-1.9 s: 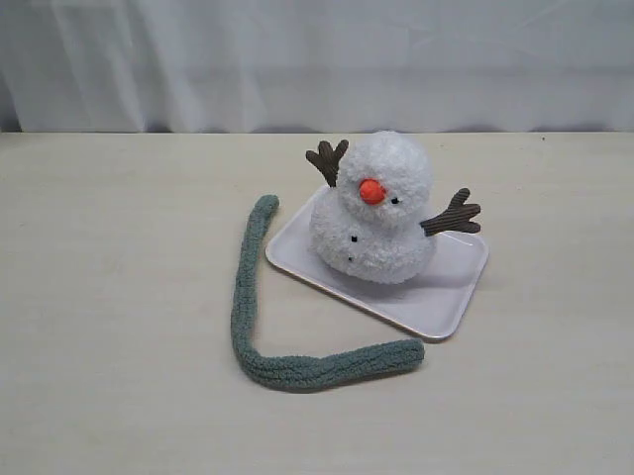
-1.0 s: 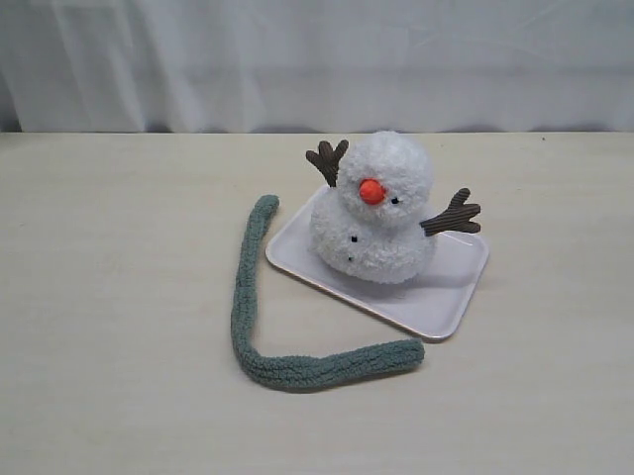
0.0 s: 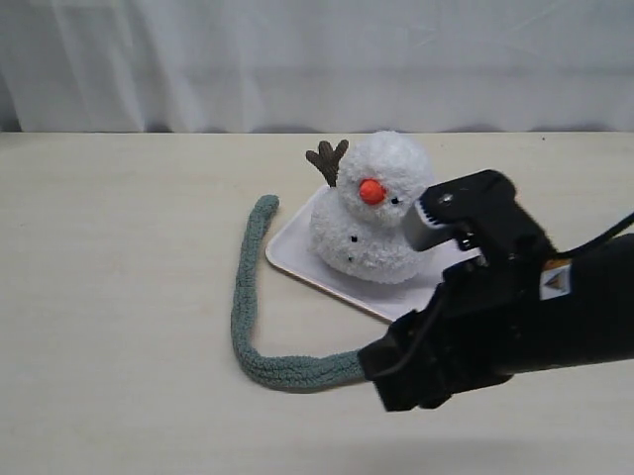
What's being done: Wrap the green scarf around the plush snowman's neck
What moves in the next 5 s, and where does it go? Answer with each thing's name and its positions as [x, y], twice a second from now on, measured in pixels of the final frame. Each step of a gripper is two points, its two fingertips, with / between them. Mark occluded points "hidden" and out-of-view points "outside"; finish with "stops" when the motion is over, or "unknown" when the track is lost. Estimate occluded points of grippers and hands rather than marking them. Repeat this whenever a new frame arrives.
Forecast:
green scarf: [295, 329] [295, 329] [295, 329] [296, 329] [302, 322] [332, 283] [385, 224] [321, 174] [349, 174] [371, 173] [375, 188]
robot's right gripper: [383, 336]/[433, 308] [249, 344]/[299, 308] [248, 335]/[292, 301] [259, 342]/[292, 313] [275, 326]/[281, 321] [293, 243]/[297, 239] [404, 134]/[408, 129] [318, 112]/[321, 107] [387, 106]/[390, 101] [440, 70]/[443, 66] [425, 117]/[436, 106]

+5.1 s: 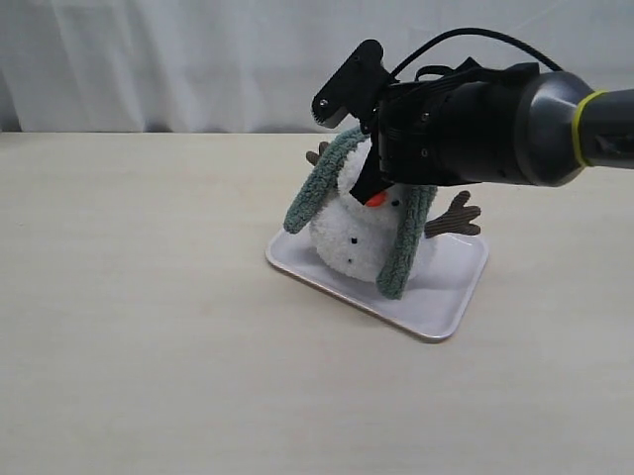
green scarf: [375, 192] [372, 193] [382, 192] [383, 192] [383, 192] [383, 192] [381, 200] [382, 204] [382, 205] stops
robot's right gripper: [426, 119]/[442, 101] [418, 124]/[460, 91] [422, 89]/[474, 61] [514, 25]/[520, 23] [508, 116]/[528, 114] [460, 130]/[491, 128] [454, 141]/[461, 139] [469, 145]/[472, 144] [436, 121]/[439, 120] [437, 136]/[440, 135] [440, 85]/[479, 76]

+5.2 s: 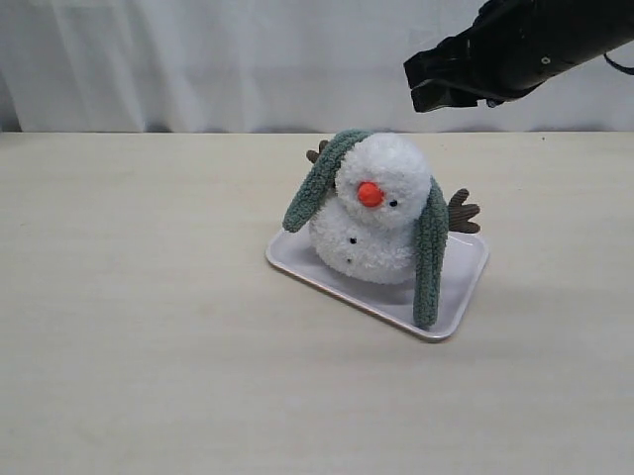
green scarf: [382, 210] [382, 210] [383, 214] [388, 221] [396, 229] [396, 215] [397, 229] stops
white plush snowman: [376, 214] [376, 214] [378, 216] [384, 220] [392, 227] [391, 220] [395, 229] stops
white rectangular tray: [378, 262] [378, 262] [378, 262] [382, 265] [387, 269] [387, 269] [387, 269] [389, 274] stops
robot's right gripper: [438, 82]/[469, 78] [359, 89]/[363, 89] [348, 115]/[351, 114] [357, 155]/[360, 154] [364, 160]/[367, 159] [384, 108]/[402, 102] [402, 148]/[406, 147] [387, 162]/[390, 161] [370, 129]/[397, 120] [398, 175]/[433, 165] [293, 284]/[342, 269]

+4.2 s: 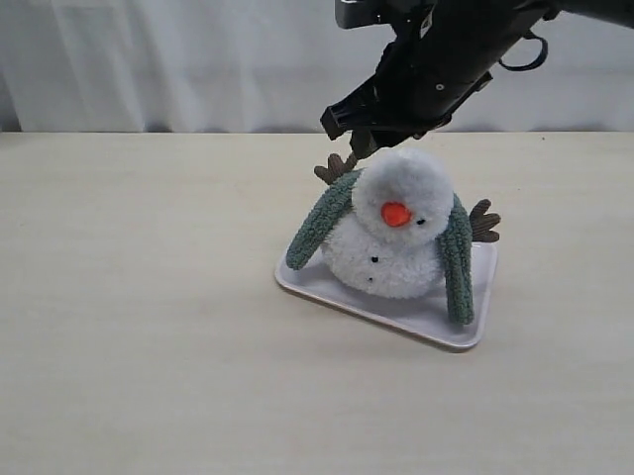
green scarf: [394, 229] [394, 229] [394, 229] [394, 227] [394, 223] [396, 218] stops
white plush snowman: [393, 227] [393, 227] [393, 227] [394, 224] [395, 216] [397, 210] stops
white rectangular tray: [390, 276] [390, 276] [390, 276] [390, 275] [390, 271] [391, 264] stops
robot's right gripper: [381, 128]/[413, 117] [377, 238]/[412, 224] [272, 277]/[320, 272] [278, 247]/[319, 252] [299, 227]/[338, 236] [299, 219]/[336, 228] [321, 234]/[325, 235] [316, 247]/[319, 247] [366, 275]/[368, 273] [412, 263]/[414, 260] [409, 262]/[411, 259]

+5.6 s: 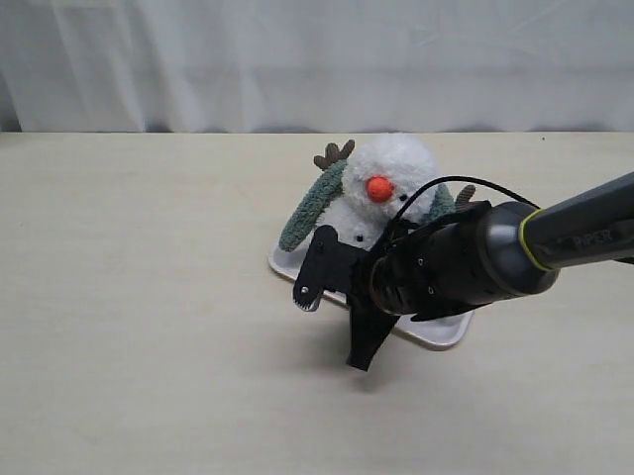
green scarf: [383, 221] [338, 241] [338, 242] [338, 242] [338, 242] [338, 242] [338, 242] [338, 242] [336, 240] stops
white plush snowman: [382, 212] [340, 232] stops
white rectangular tray: [381, 269] [336, 287] [336, 287] [336, 287] [336, 287] [336, 287] [336, 287] [336, 287] [334, 285] [332, 281] [334, 275]
robot's right gripper: [381, 277]/[382, 274] [358, 305]/[358, 302] [374, 306]/[374, 303] [355, 264]/[357, 261] [278, 224]/[317, 207] [235, 281]/[290, 275] [213, 296]/[271, 290] [225, 286]/[280, 285] [235, 290]/[290, 290] [227, 268]/[281, 270] [247, 269]/[262, 269]

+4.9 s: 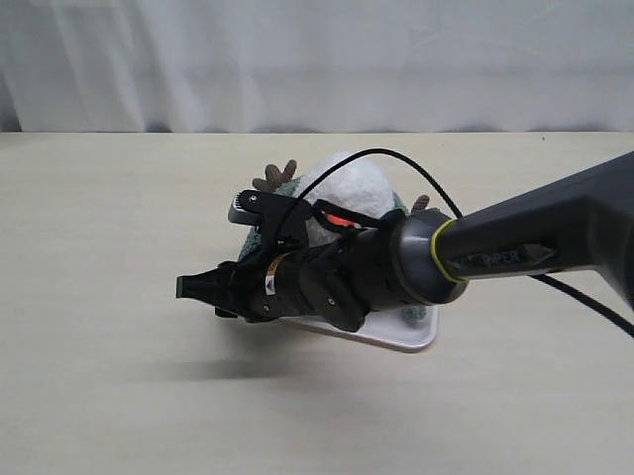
green scarf: [336, 236] [335, 235] [335, 235] [335, 235] [336, 237] [341, 240] [345, 245] [345, 244] [345, 244] [348, 244] [352, 239]
white plush snowman: [338, 232] [336, 229] [336, 229] [336, 229] [335, 231] [338, 234] [343, 236] [346, 238] [346, 238] [348, 237] [352, 231]
white rectangular tray: [334, 275] [334, 275] [334, 275] [334, 275] [334, 275] [337, 277] [342, 286] [344, 287] [344, 287] [344, 286] [347, 281]
robot's right gripper: [239, 268]/[269, 270] [278, 296]/[281, 296] [271, 272]/[275, 270] [226, 194]/[230, 192] [263, 239]/[266, 238] [279, 266]/[282, 264] [282, 288]/[285, 286] [251, 270]/[256, 265] [250, 277]/[302, 258] [248, 291]/[297, 280] [261, 272]/[299, 261]

